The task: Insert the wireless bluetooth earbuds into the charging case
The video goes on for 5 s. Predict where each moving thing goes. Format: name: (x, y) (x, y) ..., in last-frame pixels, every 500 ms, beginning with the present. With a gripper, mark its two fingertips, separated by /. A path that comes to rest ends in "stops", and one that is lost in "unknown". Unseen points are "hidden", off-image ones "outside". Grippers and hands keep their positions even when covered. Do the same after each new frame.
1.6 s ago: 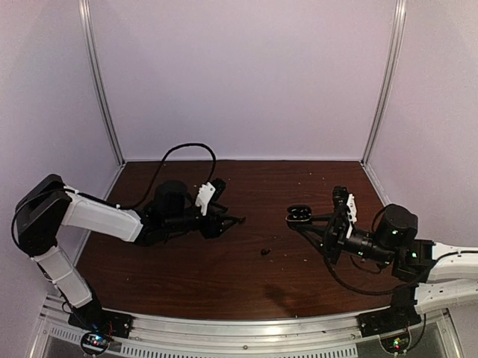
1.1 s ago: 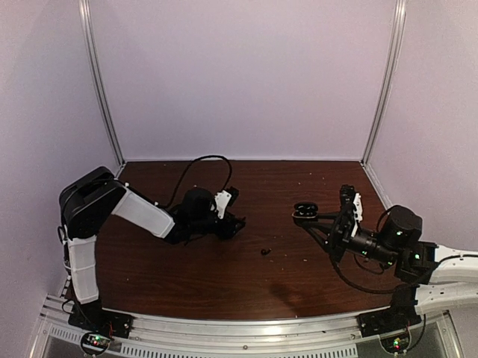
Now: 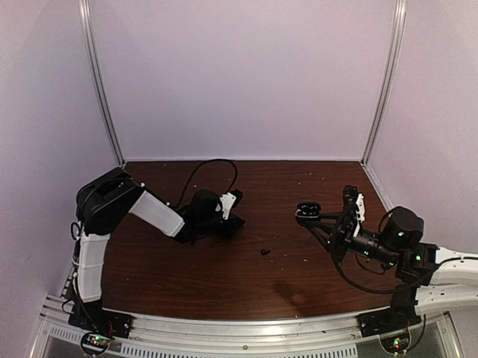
black charging case: (308, 211) (303, 216) (298, 222) (290, 227) (283, 233) (277, 239) (277, 238) (276, 240) (276, 239) (275, 237) (273, 236)
black earbud: (242, 220) (246, 228) (249, 236) (254, 233) (257, 233) (260, 236) (268, 239) (275, 241) stops
robot's left gripper: (239, 221)/(243, 223) (241, 236)/(242, 240) (248, 238)/(245, 244) (250, 227)/(249, 233) (249, 234)/(249, 239) (256, 232)/(257, 237) (264, 236)/(265, 241) (271, 234)/(272, 239) (270, 239)/(272, 244) (270, 235)/(272, 241) (269, 235)/(271, 240)
robot's right gripper: (307, 223)/(310, 217) (304, 226)/(308, 221) (297, 236)/(299, 230) (290, 240)/(293, 233) (278, 247)/(280, 239) (277, 247)/(280, 238) (276, 247)/(280, 238) (274, 249)/(278, 240) (274, 250)/(278, 241) (274, 248)/(278, 240) (272, 246)/(276, 238)

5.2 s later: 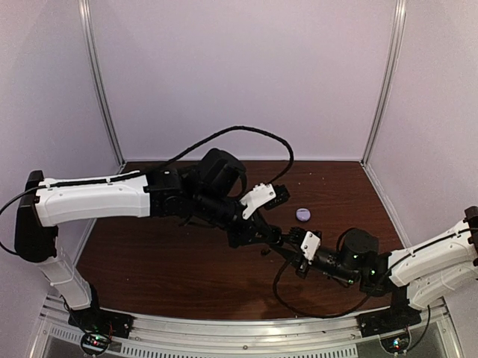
black charging case: (272, 236) (269, 239) (265, 245) (266, 245) (268, 246) (269, 245) (273, 239) (290, 228) (304, 220) (307, 218) (308, 218)
black earbud: (271, 239) hidden hidden hidden hidden hidden (270, 240) (286, 230) (299, 221) (302, 219) (303, 219)
robot's left gripper: (270, 234)/(272, 240) (267, 238)/(269, 244) (263, 245)/(265, 250) (264, 246)/(266, 251) (265, 245)/(268, 253) (263, 241)/(269, 255) (257, 231)/(263, 247) (234, 211)/(246, 245) (242, 237)/(249, 259) (249, 247)/(257, 261) (257, 251)/(262, 257)
robot's right gripper: (271, 245)/(275, 237) (267, 249)/(271, 241) (263, 255)/(266, 247) (262, 256)/(265, 248) (263, 256)/(266, 248) (265, 255)/(268, 247) (270, 249)/(274, 241) (285, 243)/(289, 235) (301, 231)/(305, 224) (304, 229)/(308, 222) (305, 230)/(309, 223)

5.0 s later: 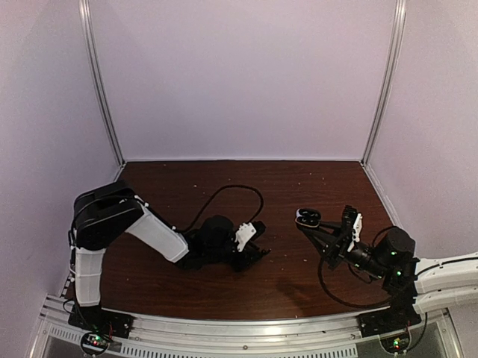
black earbud: (265, 252) (267, 240) (267, 236) (269, 236) (269, 236) (268, 237) hidden (262, 242) (263, 241) (267, 239) (268, 239)
robot's left gripper: (258, 250)/(262, 256) (262, 239)/(265, 243) (255, 232)/(264, 241) (259, 226)/(270, 233) (261, 223)/(272, 230) (260, 227)/(270, 237) (263, 238)/(270, 251) (240, 238)/(249, 249) (251, 238)/(258, 244) (258, 227)/(267, 234) (258, 224)/(268, 232)

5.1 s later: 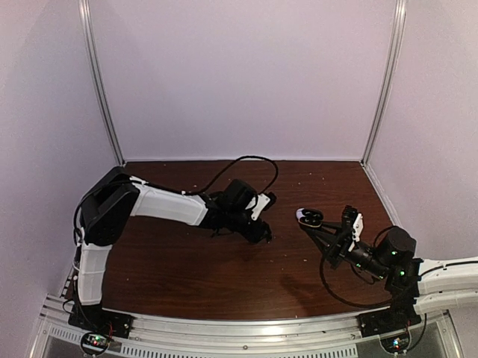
black earbud: (268, 239) (269, 239) hidden hidden hidden hidden hidden (214, 275) (214, 275) (214, 275) hidden
robot's left gripper: (260, 227)/(270, 235) (264, 230)/(274, 238) (263, 233)/(270, 240) (265, 235)/(268, 240) (244, 249)/(247, 253) (212, 271)/(217, 278) (210, 270)/(217, 278) (213, 268)/(219, 275) (217, 268)/(221, 274) (217, 267)/(220, 272) (226, 230)/(229, 234)

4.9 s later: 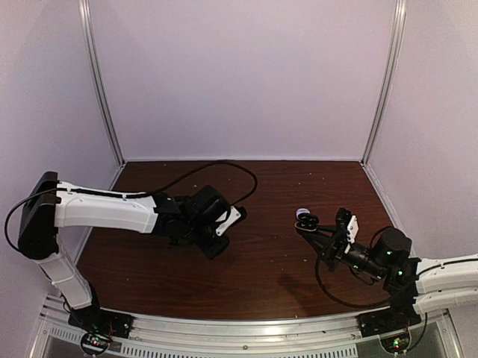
black charging case: (307, 222) (294, 222) (287, 219) (284, 214) (282, 211) stops
black earbud: (302, 225) (290, 224) (282, 221) (279, 216) (277, 213) stops
black earbud: hidden (258, 195) (263, 195) (269, 198) (273, 203) (275, 207) (276, 209) (276, 210) (276, 211) (276, 212) (280, 212)
robot's left gripper: (222, 242)/(226, 246) (248, 193)/(252, 199) (260, 188)/(264, 195) (269, 193)/(272, 200) (270, 196)/(274, 203) (273, 201)/(276, 208) (273, 202)/(276, 209) (273, 203)/(276, 210) (272, 203)/(276, 212) (271, 203)/(276, 213) (272, 205)/(277, 216)
robot's right gripper: (305, 234)/(309, 228) (289, 231)/(293, 225) (286, 231)/(289, 223) (281, 226)/(283, 220) stops

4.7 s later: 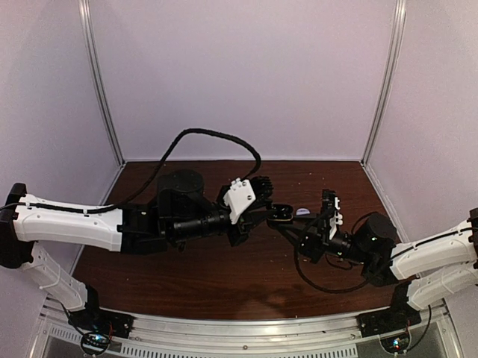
black charging case: (280, 213) (281, 211) (282, 210) (282, 211) (279, 219) (276, 228) (274, 231) (272, 233) (275, 232) (275, 234) (274, 238)
black earbud: (275, 215) (276, 213) (277, 211) (277, 212) (274, 220) (272, 230) hidden hidden (270, 233) hidden hidden
black earbud: (276, 212) (282, 212) (286, 212) (287, 213) (285, 221) (282, 230) (279, 233) (278, 235) (280, 234) (280, 236) hidden
robot's left gripper: (272, 204)/(276, 213) (272, 208)/(276, 219) (269, 208)/(275, 222) (258, 209)/(264, 228) (261, 215)/(262, 238) (263, 227)/(261, 247) (267, 233)/(266, 250) (264, 229)/(264, 240) (252, 211)/(254, 247) (261, 215)/(262, 262) (269, 230)/(264, 276)
robot's right gripper: (279, 224)/(281, 218) (279, 224)/(280, 218) (280, 222)/(282, 215) (282, 221)/(283, 215) (278, 232)/(279, 225) (275, 240)/(276, 233) (272, 245)/(273, 238) (271, 247)/(272, 240) (274, 245)/(275, 237) (275, 251)/(275, 242) (273, 249)/(273, 240)

